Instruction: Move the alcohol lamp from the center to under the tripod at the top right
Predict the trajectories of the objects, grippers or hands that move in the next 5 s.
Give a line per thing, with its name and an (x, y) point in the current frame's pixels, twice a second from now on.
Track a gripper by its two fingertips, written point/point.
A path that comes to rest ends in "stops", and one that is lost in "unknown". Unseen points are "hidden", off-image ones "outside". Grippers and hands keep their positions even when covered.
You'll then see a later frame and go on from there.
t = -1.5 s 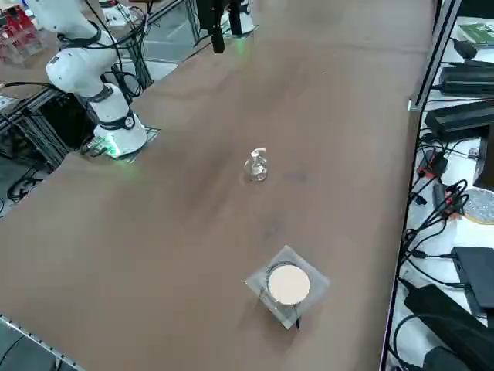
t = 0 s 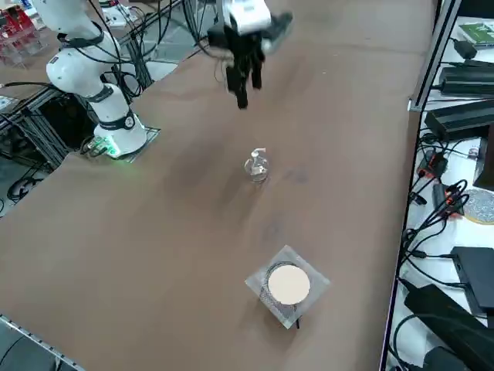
gripper: (243, 109)/(258, 89) (247, 156)/(260, 137) (247, 170)/(258, 151) (251, 168)/(261, 149) (252, 170)/(261, 152) (254, 172)/(262, 157) (255, 171)/(261, 159) (253, 170)/(259, 159) (254, 168)/(259, 158) (255, 165)/(259, 159) (256, 164)/(259, 158)

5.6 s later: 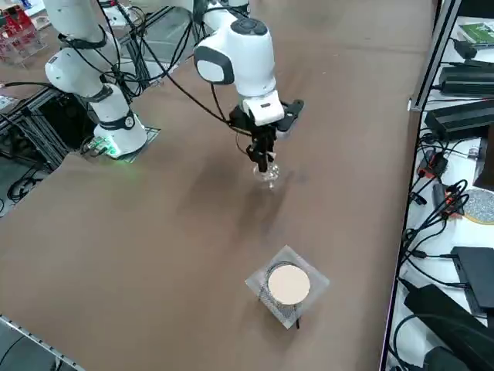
glass alcohol lamp: (266, 172) (276, 212) (273, 238) (268, 254) (267, 255) (267, 256) (266, 257) (266, 257) (266, 257) (268, 261) (270, 266)
gripper: (264, 170)/(269, 163) (274, 207)/(280, 200) (271, 242)/(278, 234) (263, 252)/(271, 245) (259, 258)/(270, 247) (254, 253)/(279, 230) (249, 218)/(269, 198) (250, 224)/(258, 217) (257, 233)/(259, 232) (259, 246)/(260, 245) (263, 257)/(264, 256)

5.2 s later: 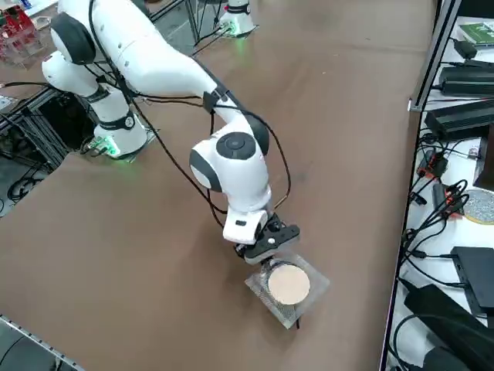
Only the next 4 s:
glass alcohol lamp: (271, 268) (275, 279) (279, 285) stops
gripper: (267, 265)/(268, 265) (274, 283)/(275, 282) (278, 291)/(279, 290) (279, 286)/(283, 284) (266, 236)/(289, 223) (262, 145)/(289, 126) (250, 74)/(272, 55) (239, 53)/(258, 34) (217, 51)/(234, 33)

